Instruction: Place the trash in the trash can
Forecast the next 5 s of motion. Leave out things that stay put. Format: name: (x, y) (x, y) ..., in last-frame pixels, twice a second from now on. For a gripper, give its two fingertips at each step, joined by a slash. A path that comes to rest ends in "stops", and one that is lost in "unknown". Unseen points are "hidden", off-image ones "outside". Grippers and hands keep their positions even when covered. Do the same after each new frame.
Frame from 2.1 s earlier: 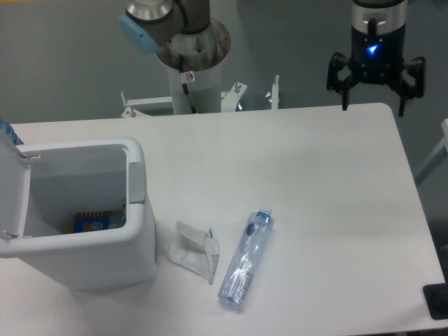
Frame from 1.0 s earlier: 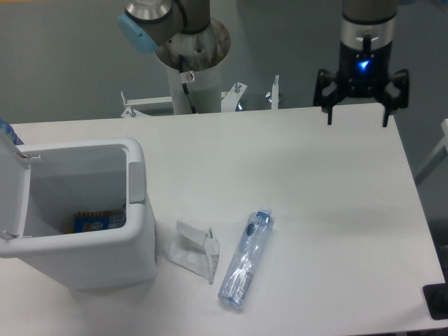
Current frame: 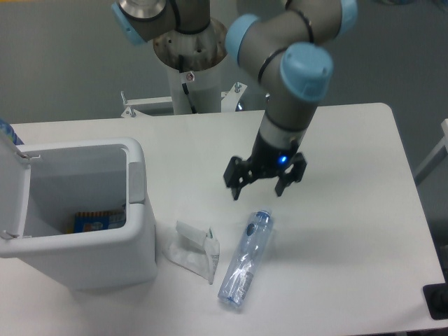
white plastic wrapper: (193, 251) (193, 251) (193, 251) (193, 251) (192, 250) (195, 245) (200, 237) (213, 239) (221, 234) (189, 211) (115, 193)
gripper: (273, 193)/(233, 197) (241, 221)/(203, 226) (228, 229)/(190, 235) (218, 232)/(181, 240) (212, 233)/(188, 239) (199, 233)/(199, 233) (211, 226)/(211, 226) (223, 233)/(223, 233) (255, 236)/(255, 236) (219, 213)/(219, 213) (130, 188)/(130, 188)

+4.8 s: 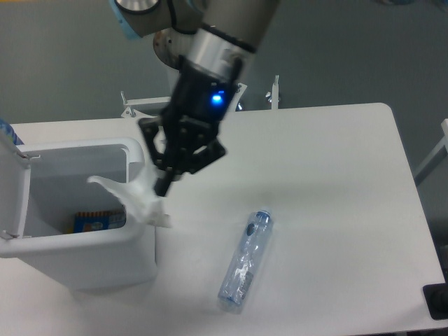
white plastic wrapper: (136, 195) (74, 190) (57, 189) (107, 223) (104, 220) stops
gripper: (163, 191)/(163, 191) (95, 186)/(95, 186) (89, 187)/(67, 180) (118, 188)/(61, 168) (175, 194)/(118, 179) (256, 184)/(202, 177) (311, 194)/(258, 191) (332, 248)/(283, 242) (315, 279)/(270, 266) (287, 289)/(244, 276) (265, 293)/(226, 279)

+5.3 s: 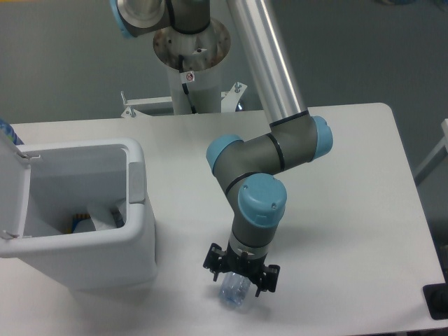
clear plastic bottle: (246, 259) (246, 259) (246, 259) (246, 259) (244, 259) (244, 258) (248, 257) (268, 267) (285, 274) (259, 257) (181, 231)
gripper: (257, 293)/(218, 279) (251, 290)/(214, 275) (252, 293)/(216, 279) (250, 295)/(218, 283) (248, 293)/(222, 284) (250, 294)/(224, 285) (256, 293)/(230, 285) (285, 301)/(255, 293) (312, 316)/(272, 313) (299, 295)/(252, 296) (221, 254)/(171, 253)

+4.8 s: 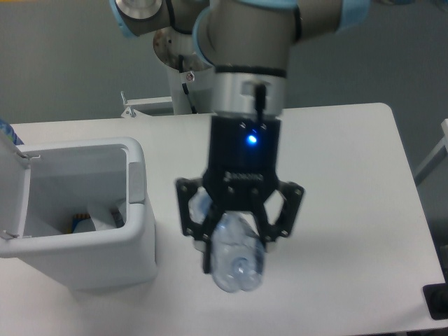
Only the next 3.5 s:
white plastic wrapper: (104, 220) (104, 220) hidden hidden hidden hidden hidden (92, 226)
clear plastic bottle: (225, 239) (127, 220) (78, 217) (79, 214) (91, 209) (100, 206) (109, 203) (114, 201)
gripper: (260, 274)/(211, 274) (147, 256)/(98, 251) (81, 249)/(34, 240) (82, 251)/(36, 242) (99, 243)/(32, 228) (206, 238)/(138, 238) (335, 220)/(271, 222) (384, 172)/(332, 159)

